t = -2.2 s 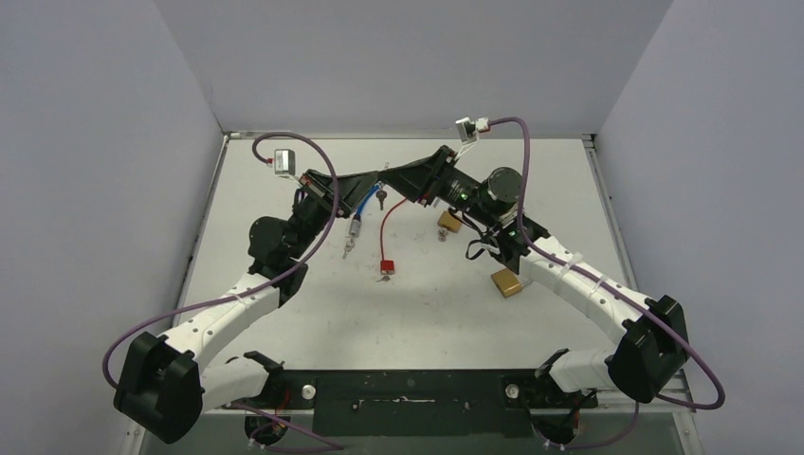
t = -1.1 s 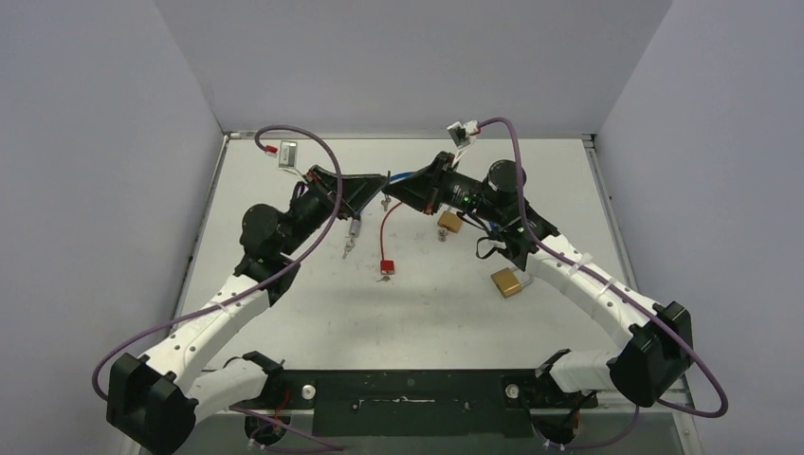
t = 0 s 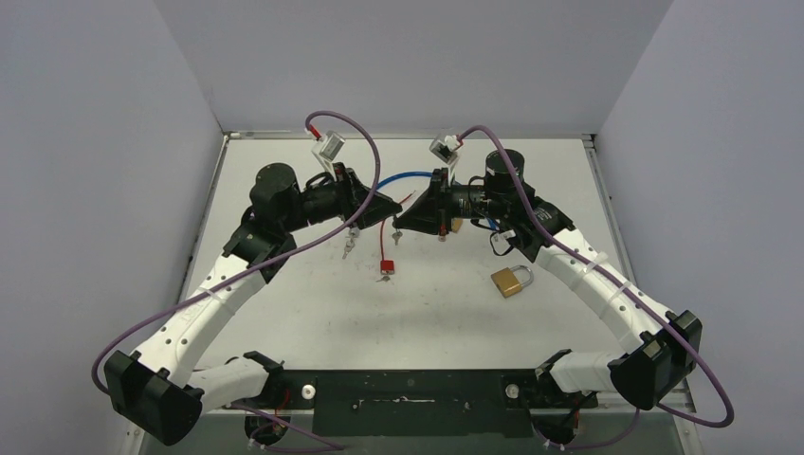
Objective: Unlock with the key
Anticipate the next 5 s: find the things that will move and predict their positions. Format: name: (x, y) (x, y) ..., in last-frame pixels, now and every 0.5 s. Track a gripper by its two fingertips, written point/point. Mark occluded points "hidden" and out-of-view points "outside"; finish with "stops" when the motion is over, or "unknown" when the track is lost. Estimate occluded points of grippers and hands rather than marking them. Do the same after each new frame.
silver keys on a ring: (397, 230) (398, 228) (399, 205) (397, 201) (395, 201) (402, 200) (443, 210) (505, 231) (562, 253) (574, 265) (580, 273)
robot's left gripper: (393, 200)/(401, 205) (402, 199)/(403, 200) (395, 179)/(395, 179) (392, 173)/(393, 173) (390, 171)/(390, 171) (385, 173)/(387, 172) (312, 189)/(347, 181) (362, 225)/(398, 233) (451, 260)/(480, 287) (493, 276)/(517, 306) (494, 265)/(517, 294)
robot's right gripper: (396, 223)/(397, 220) (398, 218)/(399, 216) (405, 203)/(412, 195) (397, 188)/(400, 182) (391, 189)/(392, 186) (391, 188)/(392, 187) (446, 184)/(447, 184) (509, 214)/(512, 215) (575, 246)/(578, 248) (596, 261)/(599, 264) (591, 264)/(594, 267)

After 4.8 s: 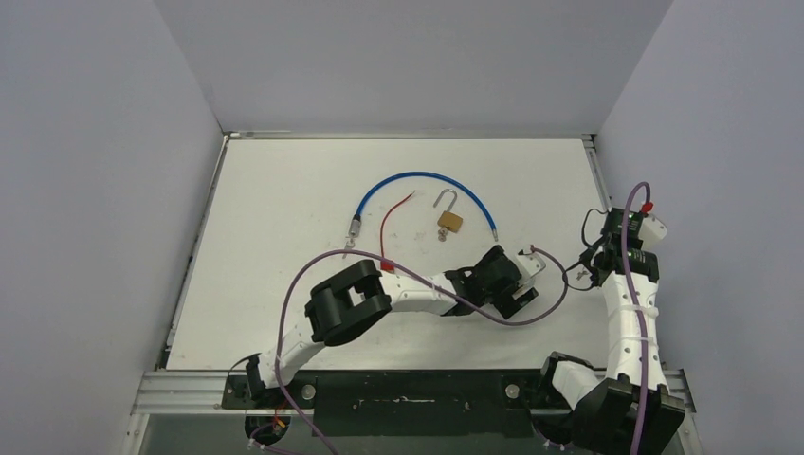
silver keys on a ring: (582, 273) (577, 274) (573, 273) (550, 261) (533, 259) (534, 259) (536, 258) (529, 257) (497, 252) (496, 247) (497, 256)
large brass padlock: hidden (513, 279) (496, 244) (495, 240) (495, 241) (482, 251) (467, 263) (446, 280) (437, 292) stops
robot's left gripper: (493, 269)/(516, 299) (496, 267)/(508, 281) (456, 263)/(466, 265) (441, 249)/(471, 258) (491, 208)/(511, 220) (484, 224)/(504, 241) (466, 240)/(482, 249) (426, 267)/(444, 269) (405, 278)/(436, 283) (407, 272)/(436, 288) (401, 279)/(432, 293)
robot's right gripper: (592, 264)/(595, 267) (587, 265)/(590, 268) (583, 264)/(586, 266) (553, 252)/(556, 253) (534, 248)/(537, 249) (541, 250)/(544, 252) (543, 248)/(546, 250) (533, 248)/(536, 249) (495, 242)/(497, 241) (497, 236)/(499, 234) (496, 249)/(497, 246)

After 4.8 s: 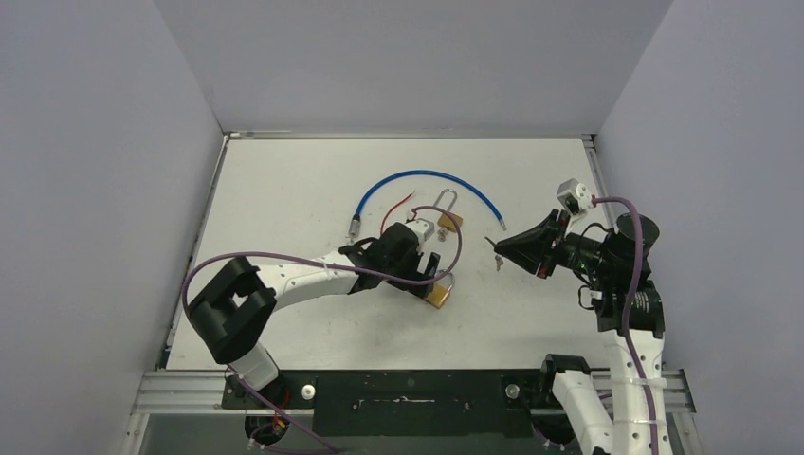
silver keys on a ring: (496, 255) (500, 256) (520, 231) (536, 236) (544, 240) (547, 241) (544, 246) (537, 252) (532, 253) stops
large brass padlock: (437, 292) (437, 290) (436, 285) (435, 286) (432, 287) (427, 287) (424, 288) (413, 290) (403, 290) (401, 288) hidden
robot's left gripper: (402, 274)/(432, 288) (403, 289)/(434, 303) (430, 262)/(452, 268) (433, 275)/(447, 277) (443, 270)/(449, 270) (442, 273)/(445, 274) (439, 269)/(442, 270) (411, 285)/(413, 286) (394, 282)/(412, 288) (389, 287)/(418, 294) (394, 289)/(412, 291)
robot's right gripper: (496, 246)/(497, 243) (499, 245)/(500, 242) (522, 219)/(525, 218) (543, 228)/(546, 228) (548, 230)/(551, 230) (550, 231)/(554, 232) (548, 234)/(551, 235) (541, 243)/(544, 244) stops

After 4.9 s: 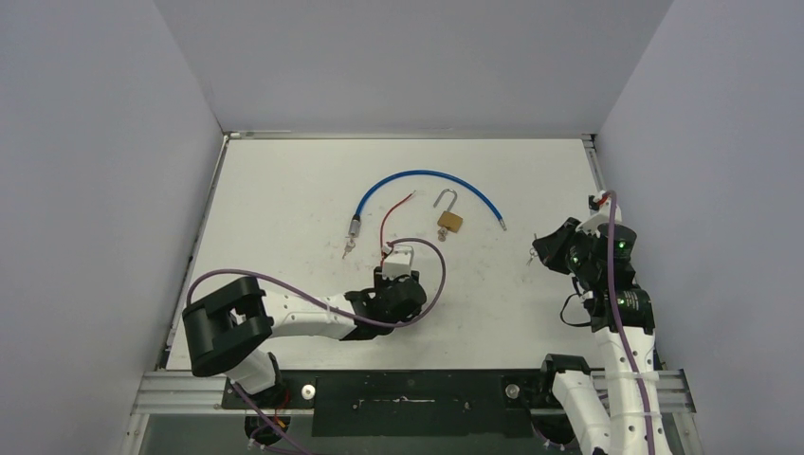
silver keys on a ring: (531, 254) (530, 254) (502, 248) (464, 247) (439, 237) (434, 228) (437, 230) (435, 226) (432, 224) (432, 220) (430, 216)
large brass padlock: hidden hidden (405, 241) (414, 206) (418, 192) (417, 192) (417, 191) (417, 189) (414, 186) stops
robot's left gripper: (395, 288)/(413, 291) (400, 290)/(407, 292) (409, 244)/(414, 244) (424, 201)/(424, 197) (423, 199)/(422, 195) (422, 199)/(421, 195) (422, 196)/(422, 193) (422, 195)/(421, 191) (419, 191)/(418, 188) (418, 193)/(417, 191) (417, 185)/(417, 184)
robot's right gripper: (536, 242)/(539, 243) (535, 243)/(538, 244) (504, 240)/(507, 240) (476, 234)/(477, 234) (432, 228)/(433, 227) (434, 213)/(435, 213) (436, 218)/(438, 217) (434, 215)/(435, 215) (431, 210)/(432, 210) (432, 209)/(433, 209) (425, 202)/(426, 203)

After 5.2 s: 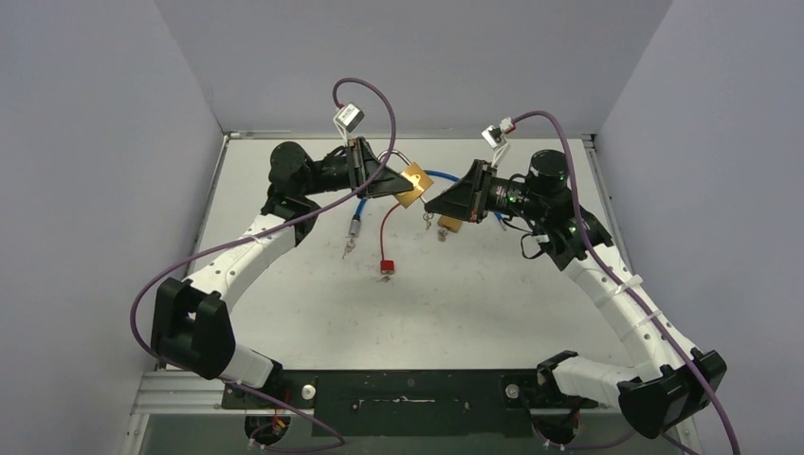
silver keys on a ring: (427, 215) (429, 216) (432, 217) (433, 216) (434, 217) (433, 219) (426, 220) (421, 219) (412, 233) (388, 300) (379, 307)
large brass padlock: (410, 181) (410, 182) (411, 182) (411, 182) (412, 182) (412, 182) (406, 182) (403, 181) (399, 175) (389, 162) (368, 205)
robot's left gripper: (415, 186)/(415, 185) (416, 194)/(415, 192) (416, 188)/(415, 185) (416, 185)/(416, 183) (414, 184)/(415, 182) (416, 183)/(416, 181) (403, 178)/(404, 176) (406, 182)/(405, 178) (404, 179)/(403, 174) (392, 162)/(392, 158) (366, 215)/(371, 212)
robot's right gripper: (425, 205)/(426, 205) (432, 208)/(433, 207) (431, 201)/(432, 201) (426, 197)/(428, 198) (424, 199)/(426, 199) (431, 205)/(432, 203) (415, 203)/(417, 203) (419, 207)/(421, 206) (417, 204)/(418, 204) (414, 213)/(414, 214) (400, 274)/(414, 272)

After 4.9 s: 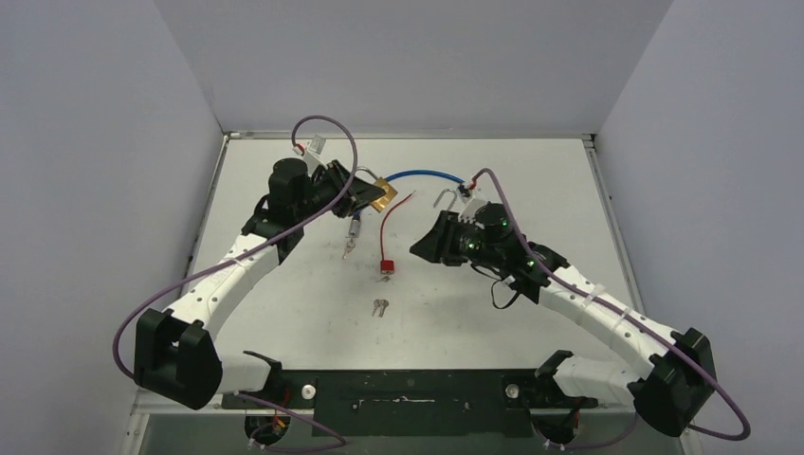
silver keys on a ring: (379, 307) (379, 308) (393, 308) (413, 308) (438, 289) (441, 281) (439, 262) (428, 239) stops
large brass padlock: (378, 190) (337, 250) (336, 269) (356, 268) (385, 289) (393, 297) stops
robot's left gripper: (380, 194)/(383, 190) (327, 261)/(332, 257) (324, 280)/(329, 277) (350, 268)/(357, 267) (384, 288)/(390, 290) (380, 282)/(405, 296) (379, 259)/(405, 270) (414, 239)/(420, 236) (423, 240)/(426, 238) (421, 234)/(422, 233) (425, 240)/(426, 241)
robot's right gripper: (411, 249)/(422, 250) (375, 304)/(393, 296) (375, 304)/(385, 297) (401, 299)/(404, 298) (441, 283)/(445, 283) (447, 273)/(450, 274) (445, 257)/(448, 258) (433, 227)/(435, 228) (431, 226)/(433, 226) (431, 227)/(432, 228) (425, 227)/(443, 222)

